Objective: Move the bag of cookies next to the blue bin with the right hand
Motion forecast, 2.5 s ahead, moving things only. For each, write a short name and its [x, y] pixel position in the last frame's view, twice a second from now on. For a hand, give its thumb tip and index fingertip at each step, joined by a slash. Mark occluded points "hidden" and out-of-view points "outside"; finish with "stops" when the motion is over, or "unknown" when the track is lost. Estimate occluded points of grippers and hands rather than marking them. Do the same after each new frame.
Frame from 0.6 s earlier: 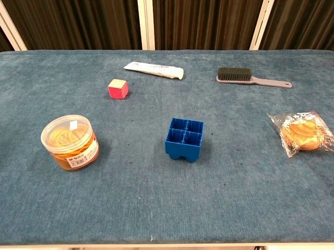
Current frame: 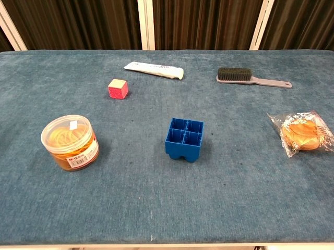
clear bag of cookies: [302, 133] [297, 126] [256, 98] [184, 103] [183, 106] [183, 106]
right robot hand: outside [305, 147]/[277, 106] [260, 109]/[242, 78] [187, 112]/[170, 83] [193, 116]/[164, 73] outside

